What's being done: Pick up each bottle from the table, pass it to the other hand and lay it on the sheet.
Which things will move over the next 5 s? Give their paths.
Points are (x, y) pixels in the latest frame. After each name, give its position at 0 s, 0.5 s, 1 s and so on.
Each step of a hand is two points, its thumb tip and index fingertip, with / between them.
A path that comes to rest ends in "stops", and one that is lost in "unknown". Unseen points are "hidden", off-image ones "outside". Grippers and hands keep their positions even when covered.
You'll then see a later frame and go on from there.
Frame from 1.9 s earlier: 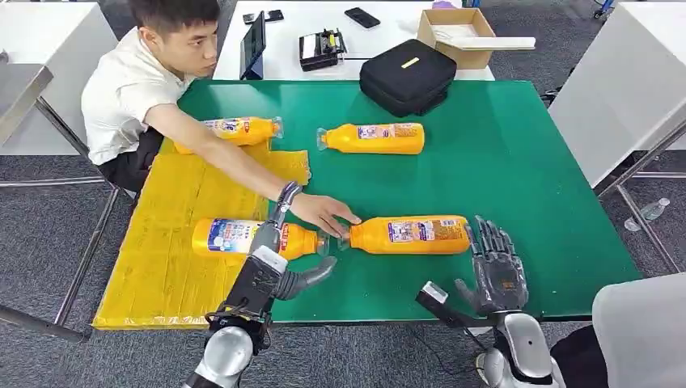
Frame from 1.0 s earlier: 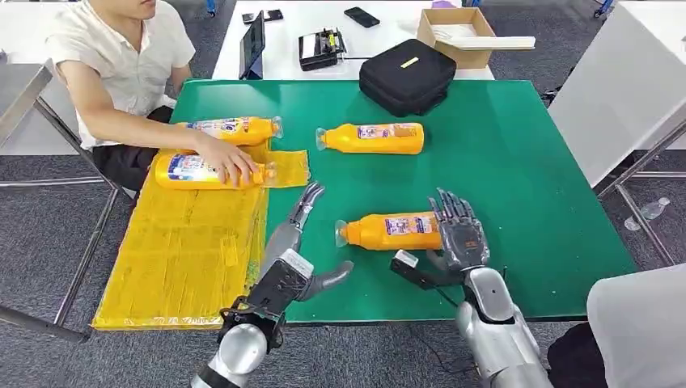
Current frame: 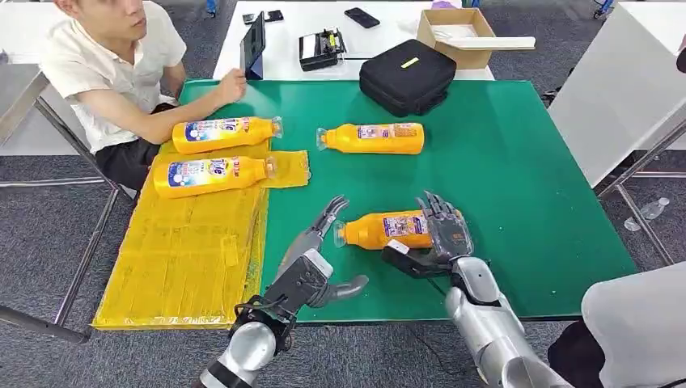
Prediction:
orange detergent bottle: (401, 229) (406, 223) (408, 221) (409, 220) (404, 216) (374, 200) (343, 184) (310, 194) (281, 205) (262, 215) (256, 219)
left robot hand: (367, 280)/(347, 199) (368, 282)/(348, 200) (360, 272)/(334, 192) (352, 261)/(320, 184) (342, 252)/(303, 179) (318, 246)/(277, 187) (295, 240)/(250, 194) (310, 239)/(257, 193) (306, 245)/(257, 198) (284, 241)/(241, 195) (279, 212)/(232, 175)
right robot hand: (414, 254)/(418, 197) (419, 245)/(427, 204) (425, 244)/(431, 206) (431, 243)/(435, 208) (429, 241)/(433, 207) (394, 233)/(403, 191) (359, 225)/(374, 176) (333, 229)/(342, 185) (310, 235)/(312, 191) (292, 243)/(292, 197) (288, 250)/(284, 203)

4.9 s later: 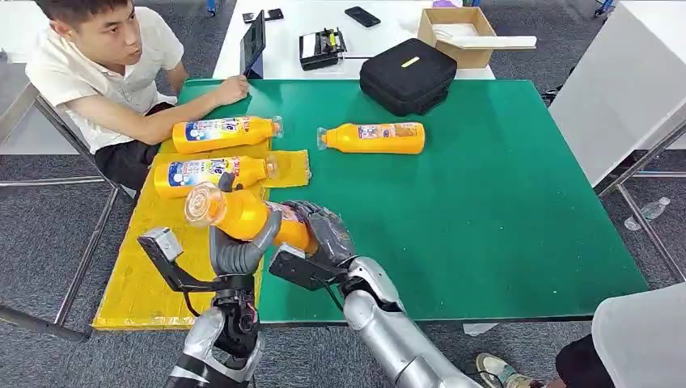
orange detergent bottle: (255, 220) (257, 218) (258, 218) (250, 216) (236, 219) (211, 228) (207, 244) (218, 256) (221, 255) (229, 243) (235, 240)
left robot hand: (278, 212)/(228, 174) (282, 213)/(247, 181) (285, 212)/(257, 182) (288, 212)/(253, 178) (273, 241)/(261, 190) (249, 260)/(251, 203) (248, 269)/(247, 218) (255, 278)/(257, 232) (256, 277)/(259, 229) (266, 262)/(265, 216) (272, 258)/(270, 213)
right robot hand: (286, 251)/(284, 204) (293, 247)/(286, 200) (296, 245)/(287, 198) (340, 229)/(360, 174) (411, 227)/(456, 177) (446, 230)/(501, 186) (445, 230)/(502, 184) (441, 228)/(497, 182) (439, 227)/(496, 181) stops
human hand on the right: outside outside outside outside (682, 153)/(672, 177) (647, 160)/(625, 178) (613, 162)/(585, 175) (600, 164)/(573, 176) (599, 173)/(573, 185) (602, 175)/(576, 186) outside

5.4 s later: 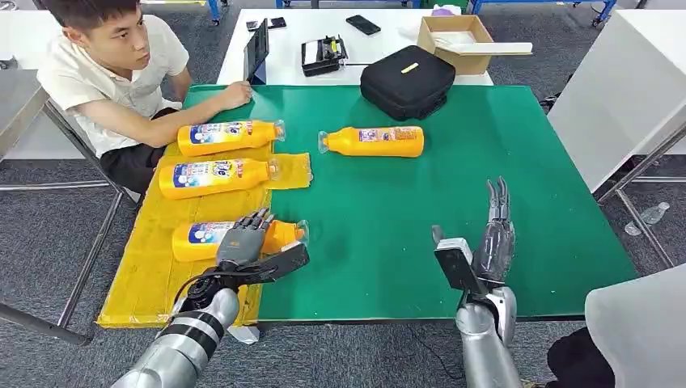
orange detergent bottle: (217, 177) (215, 176) (213, 175) (213, 175) (213, 175) (213, 175) (213, 175) (213, 171) (216, 162) (217, 158) (218, 156)
orange detergent bottle: (238, 239) (237, 245) (237, 247) (237, 247) (233, 243) (224, 234) (214, 226) (207, 201) (208, 190) (210, 186) (211, 185)
orange detergent bottle: (373, 141) (373, 140) (373, 138) (378, 140) (386, 155) (390, 186) (395, 218) (396, 224) (396, 226) (395, 223) (396, 219)
left robot hand: (274, 258)/(272, 213) (292, 262)/(294, 205) (312, 257)/(315, 191) (321, 251)/(300, 183) (328, 254)/(286, 184) (339, 265)/(301, 192) (349, 275)/(316, 199) (354, 279)/(323, 200) (361, 281)/(333, 200) (366, 287)/(342, 207) (369, 291)/(346, 213)
right robot hand: (435, 226)/(490, 180) (438, 231)/(492, 185) (437, 230)/(497, 183) (437, 226)/(498, 179) (436, 227)/(490, 181) (428, 233)/(468, 185) (421, 240)/(447, 189) (413, 240)/(438, 190) (399, 244)/(418, 194) (391, 242)/(408, 193) (392, 237)/(404, 194)
human hand on the left: (244, 81)/(252, 89) (243, 79)/(251, 86) (242, 68)/(249, 76) (300, 96)/(297, 112) (342, 142)/(330, 165) (299, 169)/(293, 195) (256, 197)/(255, 224) (238, 175)/(237, 203) (236, 160)/(237, 190) (210, 112)/(215, 129) (190, 86)/(199, 92)

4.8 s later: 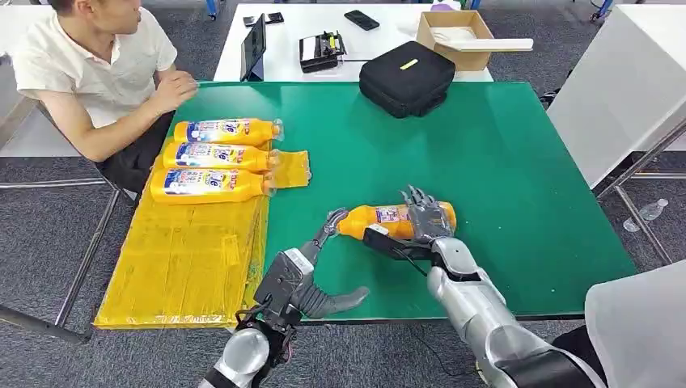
orange detergent bottle: (394, 221) (399, 215) (403, 218) (402, 211) (381, 208) (349, 218) (337, 219) (331, 217) (328, 209) (327, 204) (331, 208)
left robot hand: (369, 290)/(346, 211) (369, 293)/(346, 217) (369, 292)/(346, 214) (344, 263)/(304, 198) (269, 238)/(209, 205) (302, 246)/(260, 191) (317, 250)/(274, 188) (323, 252)/(283, 188) (324, 241)/(286, 183) (317, 238)/(287, 178) (336, 241)/(292, 176)
right robot hand: (388, 240)/(403, 191) (398, 232)/(406, 198) (406, 230)/(412, 197) (412, 227)/(416, 196) (388, 240)/(400, 191) (358, 250)/(366, 196) (347, 250)/(351, 198) (343, 247)/(346, 197) (333, 237)/(340, 188) (328, 232)/(327, 177) (331, 236)/(332, 179)
human hand on the left: (190, 77)/(198, 86) (191, 99)/(200, 102) (185, 100)/(196, 103) (182, 100)/(193, 102) (180, 96)/(192, 99) stops

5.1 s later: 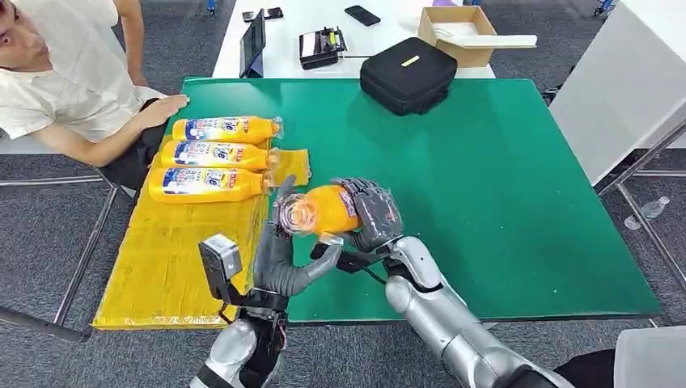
orange detergent bottle: (332, 209) (312, 223) (316, 220) (312, 221) (316, 228) (327, 234) (336, 222) (332, 215) (325, 210) (303, 200) (288, 199)
left robot hand: (341, 242)/(294, 176) (331, 234)/(269, 156) (327, 226)/(279, 147) (285, 213)/(194, 140) (240, 206)/(125, 147) (223, 210)/(122, 161) (249, 223)/(180, 167) (261, 228)/(201, 173) (274, 234)/(228, 175) (285, 234)/(239, 171) (283, 228)/(237, 167)
right robot hand: (332, 237)/(333, 180) (315, 252)/(322, 199) (322, 248)/(325, 196) (318, 248)/(316, 195) (320, 256)/(317, 202) (331, 261)/(329, 208) (345, 251)/(344, 196) (344, 247)/(339, 190) (336, 242)/(329, 183) (317, 231)/(313, 174) (299, 229)/(297, 172)

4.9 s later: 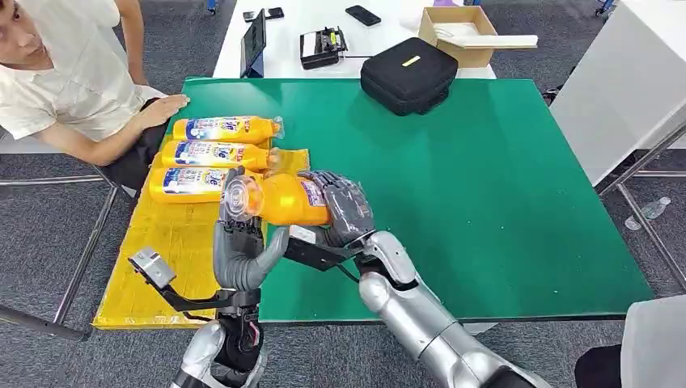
orange detergent bottle: (289, 199) (282, 199) (280, 199) (285, 197) (289, 195) (290, 194) (287, 199) (283, 204) (264, 206) (235, 217) (204, 230)
left robot hand: (284, 228)/(238, 167) (278, 225)/(234, 164) (275, 223)/(231, 162) (279, 214)/(247, 161) (282, 205)/(261, 164) (282, 201)/(268, 169) (286, 200)/(275, 172) (289, 200)/(277, 173) (288, 204)/(273, 174) (279, 230)/(274, 198) (269, 263)/(275, 228)
right robot hand: (300, 229)/(299, 173) (293, 227)/(290, 171) (291, 227)/(289, 171) (295, 224)/(290, 167) (298, 221)/(292, 164) (299, 220)/(292, 164) (297, 229)/(297, 167) (324, 244)/(333, 181) (343, 259)/(356, 191) (368, 264)/(388, 200) (396, 267)/(424, 208)

